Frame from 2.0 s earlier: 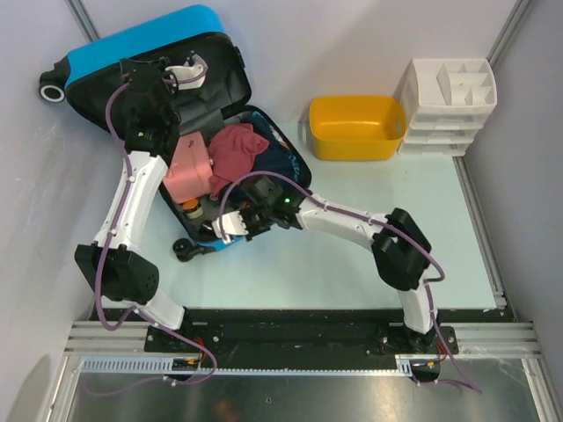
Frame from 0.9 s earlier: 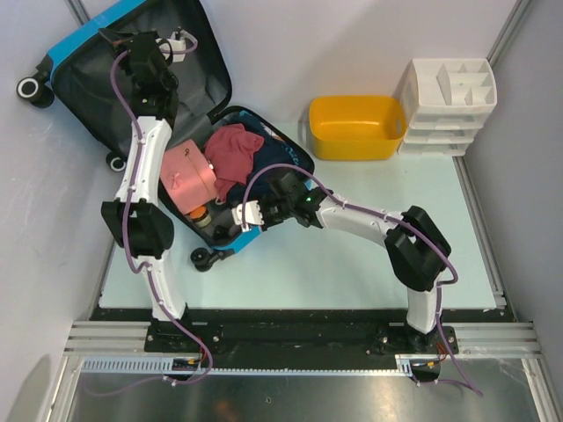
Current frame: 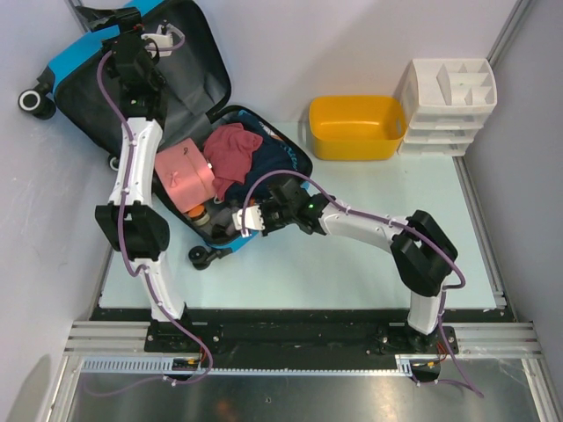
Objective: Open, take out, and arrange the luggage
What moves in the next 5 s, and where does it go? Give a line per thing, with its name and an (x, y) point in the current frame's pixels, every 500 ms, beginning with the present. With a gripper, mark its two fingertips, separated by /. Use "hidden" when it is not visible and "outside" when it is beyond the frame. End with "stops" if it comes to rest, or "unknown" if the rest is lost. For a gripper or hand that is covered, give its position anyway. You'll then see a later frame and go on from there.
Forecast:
yellow plastic bin: (356, 127) (356, 127) (356, 127) (356, 127) (356, 127) (356, 127) (356, 127) (357, 126) (358, 124) (362, 141) (368, 176)
robot's left gripper: (76, 9)/(90, 43) (72, 8)/(91, 39) (120, 35)/(140, 64) (155, 90)/(186, 117) (190, 156)/(220, 173) (216, 147)/(240, 162) (234, 159)/(254, 176) (237, 167)/(254, 186) (235, 164)/(253, 183) (231, 140)/(251, 155) (226, 128)/(250, 140)
robot's right gripper: (258, 218)/(258, 218) (266, 219)/(266, 219) (276, 223)/(272, 198) (274, 210)/(277, 177) (287, 197)/(303, 169) (317, 171)/(339, 158) (349, 159)/(366, 133) (349, 153)/(356, 128) (351, 157)/(351, 157) (344, 135)/(344, 135) (351, 207)/(351, 207)

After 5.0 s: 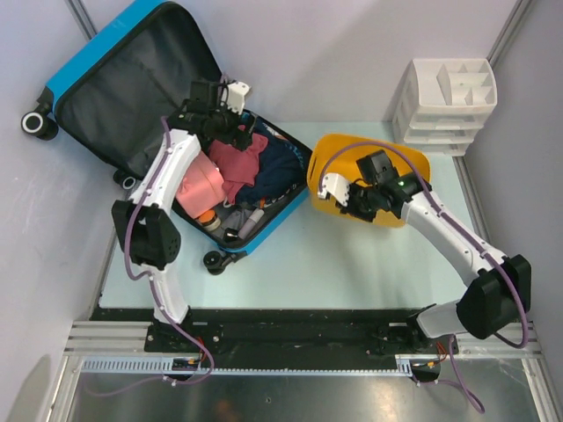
yellow plastic bin: (369, 179) (355, 220) (350, 231) stops
dusty pink shirt: (237, 157) (237, 158) (237, 159) (238, 158) (239, 152) (260, 154) (308, 184) (341, 226) (343, 235) stops
robot's left gripper: (227, 129)/(251, 142) (233, 145)/(255, 155) (238, 154)/(255, 161) (244, 154)/(244, 154) (245, 144)/(245, 144) (259, 136)/(259, 136) (319, 168)/(319, 168) (355, 210)/(355, 210) (352, 217)/(354, 245) (272, 130)/(287, 156) (270, 159)/(277, 185)
robot's right gripper: (352, 213)/(352, 213) (345, 253)/(345, 253) (336, 266)/(338, 239) (335, 238)/(347, 210) (340, 229)/(356, 204) (345, 218)/(365, 195) (383, 198)/(411, 186) (399, 197)/(429, 188) (399, 201)/(429, 189) (394, 196)/(422, 185) (393, 196)/(421, 185)

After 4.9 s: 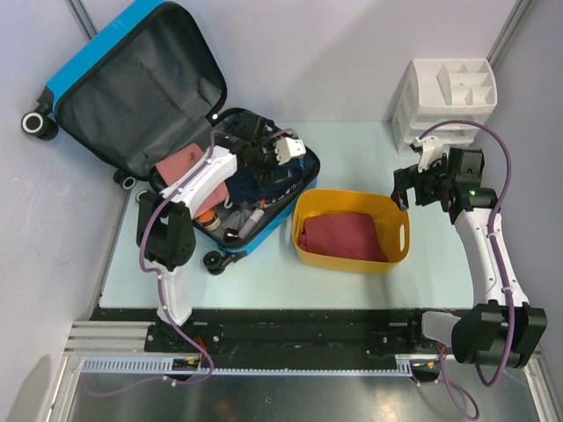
navy blue garment: (261, 161) (261, 161) (260, 161) (259, 161) (257, 161) (255, 155) (250, 148) (257, 161) (282, 199) (305, 218) (337, 224)
robot's left gripper: (270, 157)/(277, 183) (273, 171)/(276, 197) (272, 179)/(273, 206) (274, 172)/(275, 193) (271, 179)/(271, 192) (270, 177)/(270, 177) (258, 139)/(258, 139) (252, 142)/(252, 142) (295, 186)/(295, 186) (341, 200)/(341, 200) (373, 213)/(373, 213)
robot's right gripper: (393, 196)/(421, 185) (393, 196)/(421, 185) (392, 199)/(420, 188) (392, 199)/(420, 188) (392, 200)/(419, 189) (392, 198)/(419, 187) (391, 198)/(418, 188) (392, 200)/(420, 190) (402, 210)/(432, 203) (403, 226)/(424, 231) (404, 235)/(404, 235)

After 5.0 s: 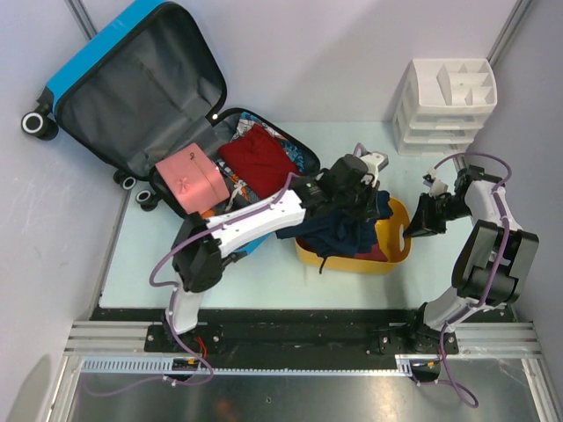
navy blue garment: (340, 224) (348, 232) stops
red folded cloth: (260, 162) (260, 162) (260, 162) (260, 162) (260, 161) (260, 160) (253, 156) (261, 171) (309, 202) (343, 224) (349, 230)
robot's left gripper: (377, 214)/(377, 214) (388, 225)/(394, 228) (341, 166)/(359, 179) (271, 159)/(283, 176) (275, 170)/(281, 188) (278, 175)/(279, 179) (264, 164)/(264, 164) (270, 171)/(270, 171) (346, 203)/(346, 203) (380, 231)/(380, 231) (365, 208)/(385, 217)
robot's right gripper: (404, 235)/(404, 235) (404, 235)/(404, 235) (402, 231)/(407, 233) (400, 225)/(420, 231) (401, 225)/(422, 231) (402, 226)/(423, 231) (402, 226)/(422, 231) (400, 225)/(416, 230) (403, 227)/(406, 228) stops

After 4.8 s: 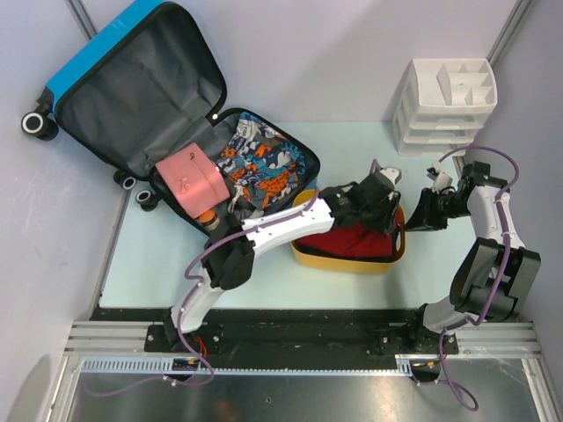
blue and orange patterned shorts: (261, 163) (261, 163) (261, 163) (261, 163) (261, 163) (261, 162) (258, 164) (259, 170) (280, 197) (324, 223) (341, 229)
robot's left gripper: (379, 222)/(391, 227) (282, 129)/(303, 135) (256, 139)/(281, 141) (268, 150)/(293, 154) (280, 159)/(304, 161) (288, 158)/(302, 159) (284, 155)/(284, 155) (274, 152)/(274, 152) (311, 209)/(311, 209) (363, 237)/(363, 237) (384, 249)/(385, 255)

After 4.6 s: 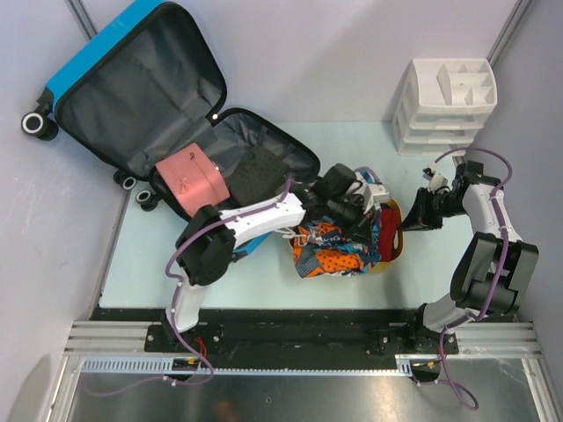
dark grey dotted cloth: (257, 176) (257, 176) (257, 176) (257, 176) (256, 171) (255, 167) (253, 162) (286, 157) (354, 180) (339, 221) (339, 226)
robot's left gripper: (374, 245)/(374, 245) (375, 237)/(378, 252) (306, 156)/(318, 174) (255, 164)/(268, 184) (257, 181)/(264, 203) (263, 185)/(264, 188) (262, 175)/(262, 175) (290, 145)/(290, 145) (350, 166)/(350, 166) (341, 230)/(337, 252) (331, 211)/(329, 243)
robot's right gripper: (400, 228)/(400, 228) (401, 228)/(407, 230) (404, 206)/(422, 206) (398, 209)/(416, 209) (399, 212)/(417, 213) (399, 214)/(417, 215) (399, 214)/(417, 216) (400, 214)/(417, 216) (406, 213)/(423, 216) (409, 216)/(426, 219) (397, 223)/(414, 227)

